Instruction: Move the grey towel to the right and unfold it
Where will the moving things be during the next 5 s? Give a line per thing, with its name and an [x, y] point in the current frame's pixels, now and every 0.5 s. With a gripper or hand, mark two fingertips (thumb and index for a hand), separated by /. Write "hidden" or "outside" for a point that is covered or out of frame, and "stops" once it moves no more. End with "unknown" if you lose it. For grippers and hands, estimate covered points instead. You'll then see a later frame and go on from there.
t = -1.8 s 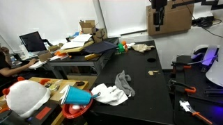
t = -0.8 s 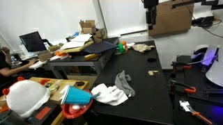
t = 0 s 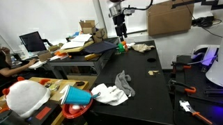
grey towel: [124, 83] [124, 83] [124, 83] [124, 83] [124, 83] [124, 83] [124, 83] [125, 70] [123, 63] [121, 56] [120, 51]
gripper: [126, 38]/[123, 41] [118, 49]/[114, 53] [116, 59]/[111, 63] [122, 67]/[115, 72] [123, 72]/[117, 77] [121, 75]/[118, 76] [120, 74]/[120, 74] [124, 58]/[124, 58] [122, 52]/[122, 52] [117, 43]/[117, 43] [117, 39]/[117, 39]

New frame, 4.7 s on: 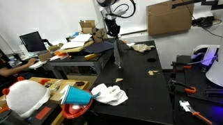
grey towel: [120, 51] [120, 51] [125, 57] [130, 64] [130, 64] [130, 64] [130, 64] [130, 64] [130, 64] [129, 64] [125, 60]
human hand on the right: [33, 61]/[36, 59] outside outside [21, 77]/[24, 77] [21, 76]/[23, 77] [21, 76]/[23, 77] [21, 76]/[23, 77] [21, 76]/[23, 77] [21, 76]/[23, 77] [21, 75]/[24, 76] [29, 62]/[32, 60]
gripper: [117, 40]/[117, 41] [117, 38]/[117, 38] [124, 38]/[124, 38] [132, 38]/[128, 41] [133, 42]/[128, 48] [138, 52]/[136, 58] [141, 55]/[141, 62] [135, 58]/[136, 64] [134, 63]/[134, 67] [133, 66]/[133, 67] [130, 58]/[129, 59]

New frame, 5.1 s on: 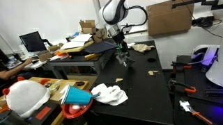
grey towel: [125, 59] [129, 56] [132, 56] [131, 61] [130, 65] [129, 67] stops
human hand on the left: outside outside [16, 63]/[19, 62] [16, 64]/[18, 62] [15, 64]/[18, 62] [21, 61]/[25, 59] [26, 59]/[29, 57] [21, 57]/[24, 55] [14, 54]/[14, 51] [7, 50]/[5, 47] [4, 49]/[2, 46]
human hand on the right: [30, 60]/[33, 58] [32, 61]/[36, 59] [33, 61]/[37, 59] [32, 59]/[36, 57] [31, 57]/[35, 55] [33, 57]/[37, 56] stops
gripper: [129, 56]/[129, 56] [130, 44]/[130, 44] [137, 43]/[137, 42] [137, 44]/[137, 44] [132, 44]/[133, 45] [131, 43]/[131, 47] [132, 47]/[132, 52] [133, 52]/[136, 55] [128, 52]/[134, 54] [119, 47]/[124, 51] [119, 44]/[121, 48]

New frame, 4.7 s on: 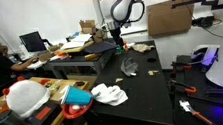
gripper: [118, 45]/[122, 49] [121, 45]/[122, 49] [128, 52]/[124, 57] [136, 54]/[129, 59] [138, 55]/[129, 59] [137, 56]/[128, 60] [135, 57]/[126, 60] [132, 59]/[127, 61] [127, 59]/[127, 60] [119, 56]/[119, 56] [116, 59]/[116, 59]

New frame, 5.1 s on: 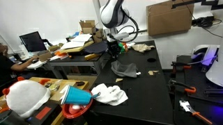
grey towel: [124, 69] [124, 73] [122, 75] stops
human hand on the left: [4, 49]/[2, 45] [2, 50]/[0, 46] outside outside outside outside outside outside outside outside [5, 55]/[7, 52]
gripper: [116, 60]/[116, 60] [114, 68]/[114, 68] [114, 68]/[109, 69] [125, 63]/[116, 65] [130, 63]/[127, 66] [127, 63]/[129, 67] [121, 63]/[126, 65] [118, 67]/[125, 67] [121, 69]/[128, 68] [126, 70]/[129, 70] [127, 68]/[127, 68]

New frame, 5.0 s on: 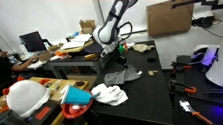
grey towel: [123, 76] [122, 76] [122, 78] [132, 82] [139, 83] [139, 83] [139, 83] [140, 83] [141, 81] [138, 76] [134, 73]
human hand on the left: [5, 55]/[7, 52] [3, 51]/[3, 48] [2, 49]/[1, 46] [3, 50]/[1, 47] [3, 50]/[1, 47] [3, 50]/[1, 47] [7, 51]/[6, 49] [24, 57]/[28, 56] [25, 59]/[30, 57] stops
gripper: [127, 68]/[127, 68] [123, 66]/[123, 66] [133, 75]/[133, 75] [149, 77]/[150, 76] [144, 73]/[151, 71] [129, 65]/[135, 66] [124, 73]/[125, 75] [122, 78]/[122, 78] [129, 72]/[129, 72] [129, 67]/[129, 67] [124, 64]/[124, 64]

